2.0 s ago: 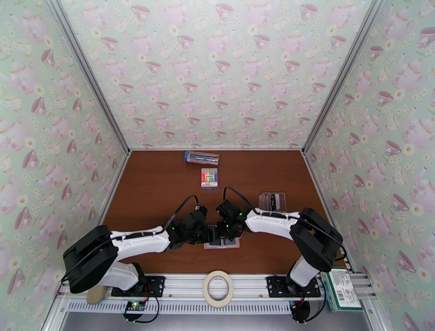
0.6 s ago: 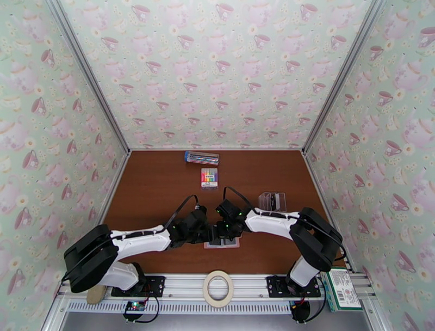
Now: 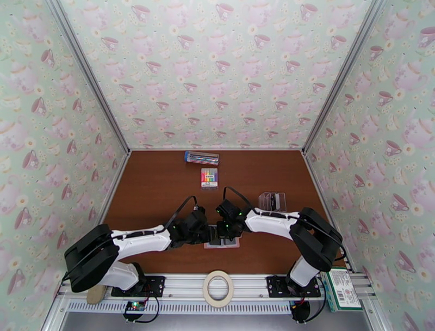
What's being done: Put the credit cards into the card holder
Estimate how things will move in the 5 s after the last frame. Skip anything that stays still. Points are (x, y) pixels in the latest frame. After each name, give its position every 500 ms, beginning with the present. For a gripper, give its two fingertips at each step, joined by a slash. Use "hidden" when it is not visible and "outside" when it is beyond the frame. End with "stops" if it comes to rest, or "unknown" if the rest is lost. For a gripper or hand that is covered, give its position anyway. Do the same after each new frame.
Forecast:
black credit card: (215, 235) (215, 235) (215, 235) (218, 234) (224, 233) (230, 234) stops
left gripper: (211, 236)/(211, 234) (211, 236)/(211, 234) (212, 236)/(211, 233) (215, 235)/(215, 233) (224, 235)/(224, 232) (227, 236)/(231, 233) (227, 236)/(231, 232) (224, 236)/(229, 231) (220, 236)/(225, 232) stops
right gripper: (220, 235)/(222, 236) (220, 235)/(222, 236) (221, 235)/(222, 236) (224, 233)/(226, 234) (231, 227)/(235, 229) (237, 224)/(241, 226) (238, 223)/(242, 225) (239, 222)/(243, 224) (252, 214)/(257, 216) (270, 204)/(276, 204) (271, 204)/(277, 204)

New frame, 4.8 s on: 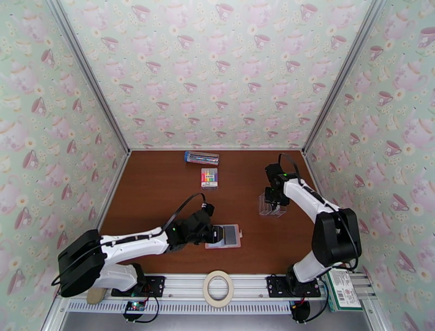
black credit card: (273, 202) (273, 202) (273, 203) (275, 203) (278, 203) (280, 203) (264, 211) (248, 219) (233, 226) (228, 229) (226, 232)
left gripper: (218, 236)/(224, 232) (218, 236)/(224, 232) (218, 236)/(224, 232) (218, 236)/(224, 232) (218, 236)/(224, 232) (218, 236)/(224, 233) (215, 236)/(220, 233) (212, 236)/(217, 232) stops
right gripper: (271, 204)/(277, 204) (271, 204)/(277, 204) (272, 205)/(277, 205) (275, 205)/(278, 205) (277, 205)/(279, 205) (279, 204)/(281, 204) (264, 211)/(266, 212) (249, 217)/(250, 219) (235, 223)/(236, 225) (230, 227)/(231, 229) (228, 229)/(229, 231)

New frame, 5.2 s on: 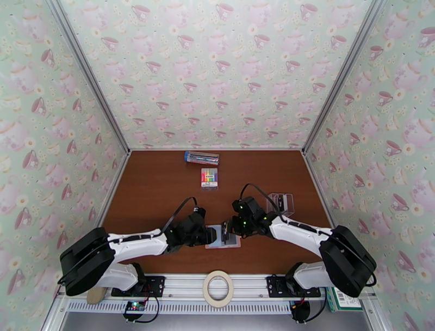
black credit card: (225, 232) (225, 234) (224, 234) (222, 235) (221, 235) (221, 236) (219, 236) stops

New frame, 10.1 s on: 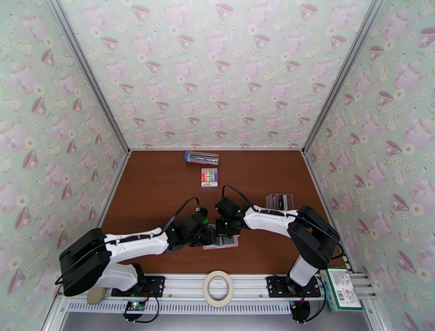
black credit card: (213, 236) (215, 235) (220, 234) (225, 234) stops
left gripper: (211, 236)/(211, 234) (216, 236)/(216, 234) (222, 236)/(222, 234) (225, 236)/(228, 233) (223, 236)/(228, 232) (215, 235)/(220, 230) (210, 234)/(214, 230) stops
right gripper: (218, 234)/(220, 234) (221, 232)/(223, 233) (226, 231)/(228, 231) (234, 225)/(238, 227) (242, 221)/(246, 223) (254, 209)/(259, 212) (270, 203)/(275, 205) (278, 204)/(284, 205) (279, 205)/(284, 206) (281, 206)/(285, 206) (285, 206)/(287, 206)

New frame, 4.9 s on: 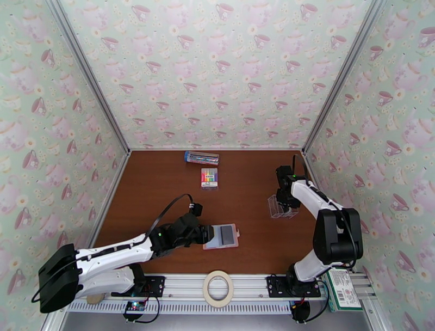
black VIP credit card: (285, 204) (287, 205) (288, 204) (279, 202) (259, 202) (245, 206) (231, 210) (229, 212) (226, 213) stops
left gripper: (209, 236)/(214, 232) (209, 236)/(214, 232) (209, 235)/(214, 231) (209, 235)/(214, 231) (212, 233)/(216, 228) (218, 228)/(220, 223) (224, 224)/(225, 219) (224, 224)/(225, 219) (224, 223)/(225, 219) stops
right gripper: (284, 206)/(286, 206) (286, 206)/(288, 206) (286, 204)/(288, 204) (277, 201)/(279, 201) (261, 201)/(263, 202) (249, 206)/(250, 207) (237, 210)/(237, 212) (234, 213)/(235, 214) (232, 215)/(232, 216) stops

